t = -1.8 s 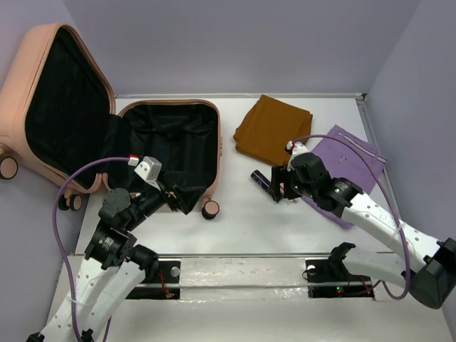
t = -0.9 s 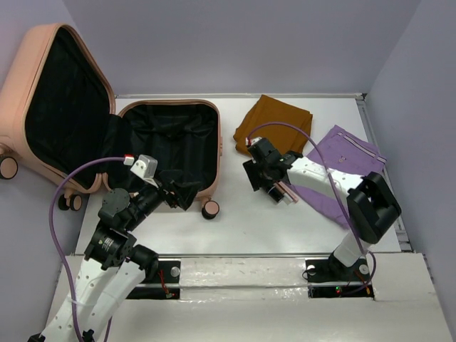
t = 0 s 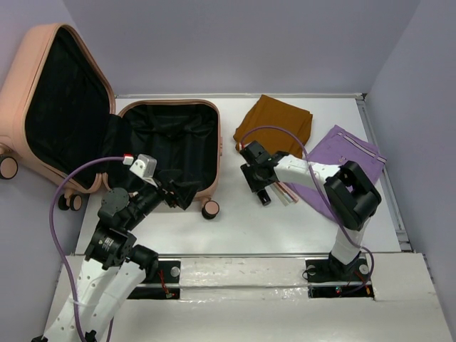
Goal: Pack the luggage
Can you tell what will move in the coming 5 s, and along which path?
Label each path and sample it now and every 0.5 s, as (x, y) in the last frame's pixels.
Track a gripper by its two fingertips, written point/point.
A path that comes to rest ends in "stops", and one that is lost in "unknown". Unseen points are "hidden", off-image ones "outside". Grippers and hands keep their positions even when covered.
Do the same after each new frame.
black bottle: (257, 189) (228, 157) (195, 166) (198, 165) stops
slim pink cosmetic box: (286, 189) (286, 189) (286, 189) (285, 189) (283, 187) (278, 184) (253, 179) (196, 168) (176, 163) stops
tan makeup tube: (282, 191) (282, 191) (282, 191) (282, 191) (281, 192) (270, 195) (250, 199) (232, 202) (222, 203) hidden hidden
pale flat nail file: (275, 190) (275, 190) (275, 190) (275, 190) (274, 191) (265, 194) (246, 199) (228, 204) (219, 206) stops
robot's left gripper: (182, 170)/(201, 181) (176, 170)/(197, 179) (171, 170)/(192, 176) stops
robot's right gripper: (254, 188)/(262, 184) (220, 156)/(229, 152) (184, 149)/(201, 146) (285, 171)/(289, 172) (289, 193)/(299, 194) (278, 194)/(283, 194) (273, 187)/(276, 187) (198, 138)/(212, 135) (238, 193)/(245, 192) (220, 207)/(228, 205) (229, 202)/(233, 201)

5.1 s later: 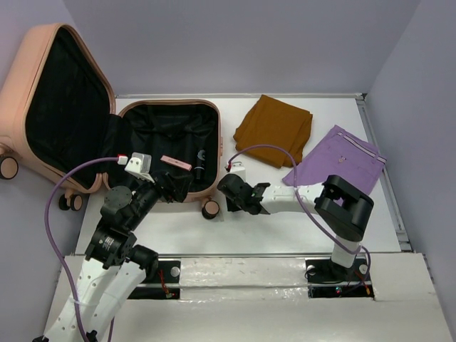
pale flat nail file: (219, 203) (219, 203) (219, 203) (219, 203) (219, 203) hidden hidden (194, 137) hidden hidden hidden
robot's left gripper: (172, 170)/(192, 175) (172, 170)/(192, 175) (170, 170)/(190, 174) (168, 169)/(189, 171) (169, 169)/(190, 172) (170, 169)/(190, 172) (170, 169)/(190, 172) (168, 168)/(189, 172) (177, 165)/(191, 167) (256, 128)/(275, 130) (247, 112)/(267, 112)
robot's right gripper: (229, 202)/(233, 201) (238, 190)/(240, 190) (182, 155)/(199, 149) (230, 205)/(238, 201) (220, 219)/(229, 214) (223, 214)/(227, 212) (245, 212)/(245, 212) (230, 181)/(231, 181) (220, 150)/(237, 147) (291, 156)/(308, 160) (287, 167)/(306, 171)

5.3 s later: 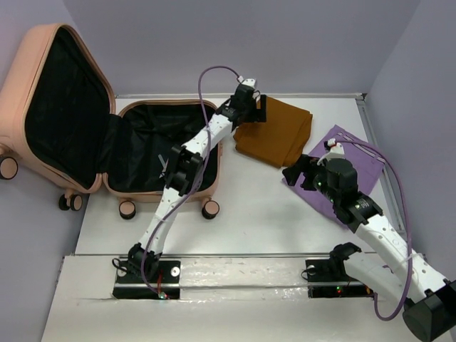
folded brown garment: (274, 131) (272, 136) (269, 144) (268, 145) (268, 146) (268, 146) (267, 145) (265, 145) (266, 145) (248, 127) (220, 101)
robot's left gripper: (246, 117)/(265, 117) (252, 129)/(266, 130) (242, 142)/(262, 142) (230, 121)/(251, 119) (233, 129)/(253, 128) (240, 130)/(259, 128) (249, 129)/(254, 128) (252, 127)/(253, 126) (254, 129)/(255, 128) (257, 112)/(258, 111) (203, 78)/(205, 77)
robot's right gripper: (284, 170)/(303, 172) (285, 170)/(304, 171) (283, 171)/(302, 174) (294, 142)/(312, 148) (285, 142)/(302, 148) (284, 147)/(301, 153) (280, 150)/(282, 151) (279, 146)/(281, 148) (279, 144)/(281, 145) (283, 129)/(284, 130) (235, 99)/(236, 100)

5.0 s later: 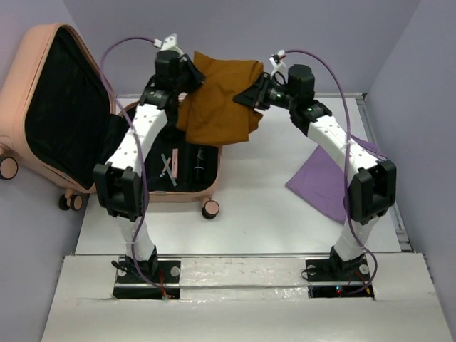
folded brown garment: (219, 100) (172, 134) (168, 155) stops
folded purple garment: (338, 177) (338, 177) (338, 177) (337, 177) (327, 172) (317, 167) (314, 167) (311, 168) (304, 173) (279, 141) (228, 143)
robot's left gripper: (203, 78)/(205, 77) (129, 119)/(147, 105) (210, 113)/(233, 110) (263, 178)/(285, 187) (261, 185)/(282, 194) (263, 157)/(285, 163) (271, 160)/(289, 166) (280, 166)/(284, 168) (274, 172)/(274, 172) (261, 134)/(261, 134) (146, 131)/(158, 126)
robot's right gripper: (235, 99)/(236, 100) (189, 140)/(203, 145) (308, 126)/(316, 133) (362, 174)/(374, 194) (361, 173)/(369, 186) (335, 167)/(348, 180) (345, 166)/(358, 183) (339, 154)/(346, 164) (331, 164)/(331, 164) (311, 129)/(312, 130) (213, 106)/(214, 106)

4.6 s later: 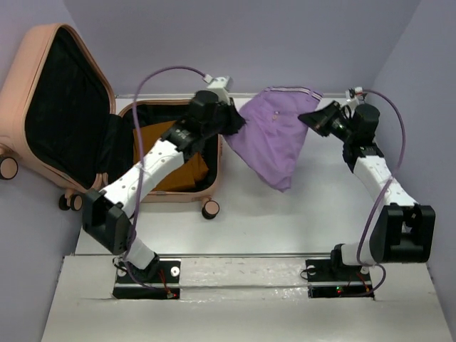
pink hard-shell suitcase: (110, 123) (111, 123) (112, 123) (113, 124) (113, 123) (141, 128) (165, 137) (170, 141) (172, 143) (178, 144) (199, 151)
folded purple garment: (273, 134) (217, 145) (173, 154) (174, 155) (174, 155) (175, 155) (176, 155) (176, 155) (176, 155) (183, 156) (205, 161)
robot's left gripper: (243, 121)/(243, 121) (129, 147)/(151, 136) (107, 150)/(128, 134) (76, 190)/(96, 167) (41, 173)/(55, 153) (88, 144)/(89, 144) (199, 157)/(225, 171) (147, 85)/(147, 85) (106, 115)/(106, 115) (114, 148)/(114, 148) (144, 172)/(144, 172)
robot's right gripper: (299, 116)/(300, 116) (192, 117)/(201, 122) (193, 135)/(210, 137) (222, 127)/(226, 127) (235, 150)/(240, 148) (238, 159)/(246, 159) (245, 159)/(255, 160) (262, 159)/(262, 159) (259, 164)/(259, 164) (259, 165)/(259, 165) (264, 139)/(264, 139)

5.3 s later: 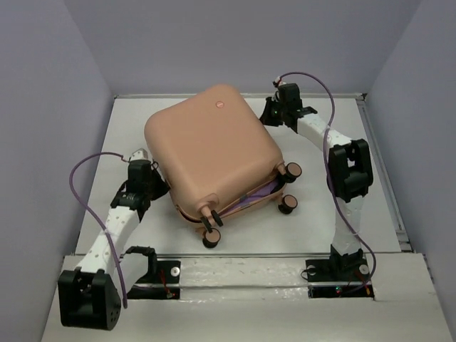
pink hard-shell suitcase: (216, 158) (217, 159) (217, 159) (216, 158) (221, 163) (222, 159) (223, 154) (224, 150) (224, 162) (228, 165) (229, 165)
robot's left gripper: (166, 185)/(166, 185) (130, 109)/(142, 102) (155, 80)/(168, 73) (177, 106)/(189, 101) (147, 141)/(160, 134) (146, 151)/(163, 143) (136, 97)/(154, 86) (162, 105)/(177, 98) (160, 146)/(174, 137) (157, 125)/(173, 115) (163, 130)/(177, 117)
robot's right gripper: (259, 121)/(259, 121) (289, 106)/(289, 106) (271, 201)/(271, 201) (278, 197)/(278, 197) (275, 151)/(275, 151) (254, 94)/(272, 99) (290, 142)/(290, 142) (289, 183)/(289, 183) (283, 150)/(283, 150) (269, 123)/(282, 126) (272, 123)/(290, 125)

